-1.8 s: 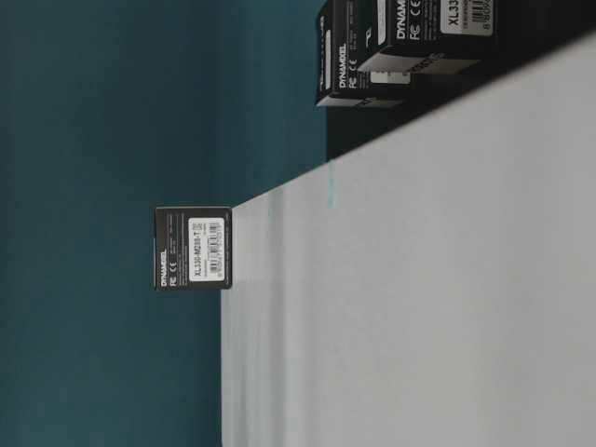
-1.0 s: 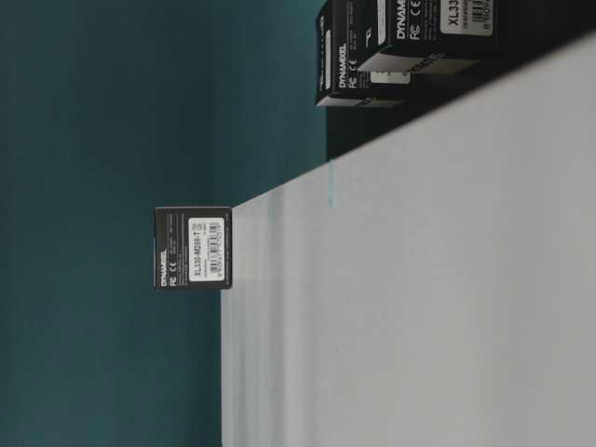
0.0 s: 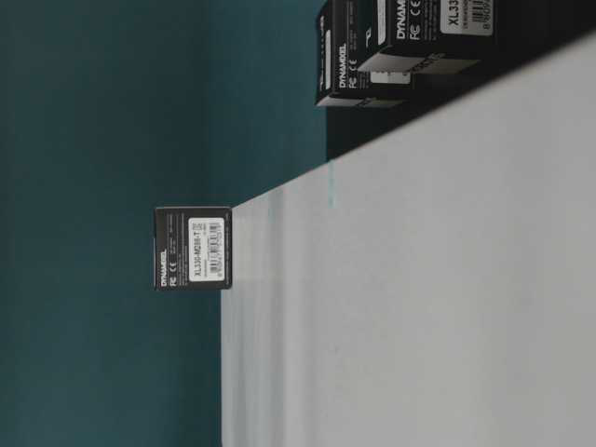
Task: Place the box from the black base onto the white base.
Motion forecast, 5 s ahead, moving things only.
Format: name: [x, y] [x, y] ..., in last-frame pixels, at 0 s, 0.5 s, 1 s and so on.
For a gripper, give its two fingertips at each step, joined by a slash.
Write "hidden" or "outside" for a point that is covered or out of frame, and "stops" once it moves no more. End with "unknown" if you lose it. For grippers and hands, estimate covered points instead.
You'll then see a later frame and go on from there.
black Dynamixel box: [364, 51] [364, 51] [364, 51] [364, 51] [364, 51] [362, 55] [362, 55] [363, 54] [357, 49] [282, 40] [210, 36]
black robot gripper: outside outside outside [368, 4]/[357, 27] [375, 23]/[363, 49] [375, 34]/[364, 56] [375, 34]/[365, 55] [376, 33]/[366, 53] [373, 29]/[363, 49] [303, 24]/[298, 44] [233, 22]/[232, 42]

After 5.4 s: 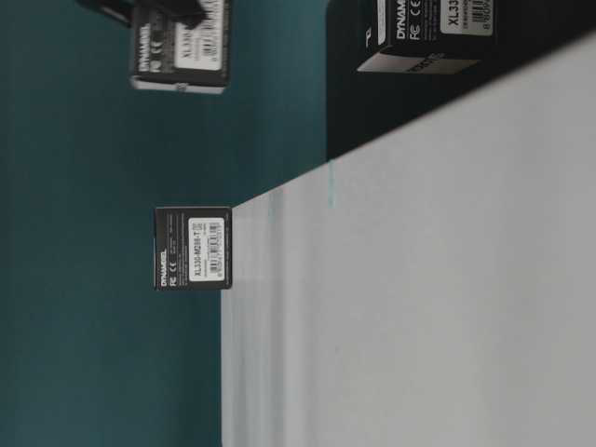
black Dynamixel box: [182, 37] [91, 49] [103, 132] [134, 210] [178, 257] [193, 260] stops
black robot gripper: [203, 20]/[205, 41] [110, 29]/[120, 49] [122, 119]/[131, 130] [153, 203]/[160, 204] [197, 250]/[199, 245] [214, 253]/[214, 247] [218, 253]/[217, 248] [224, 251]/[219, 242] [215, 238]/[210, 230] [175, 190]/[175, 185] [132, 131]/[136, 127]

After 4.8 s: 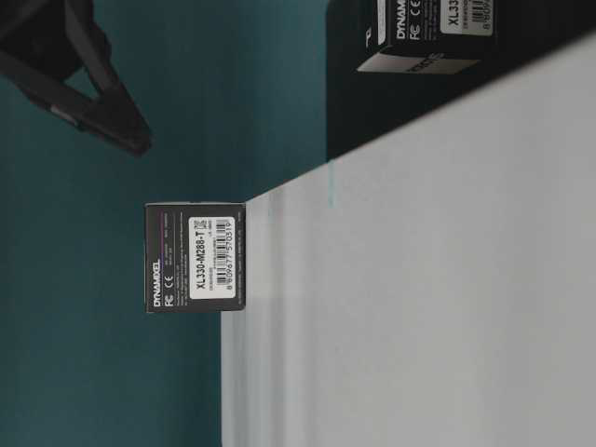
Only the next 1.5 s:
black robot gripper: [146, 149]/[149, 145] [109, 99]/[113, 96] [95, 57]/[101, 53] [89, 46]/[94, 42]

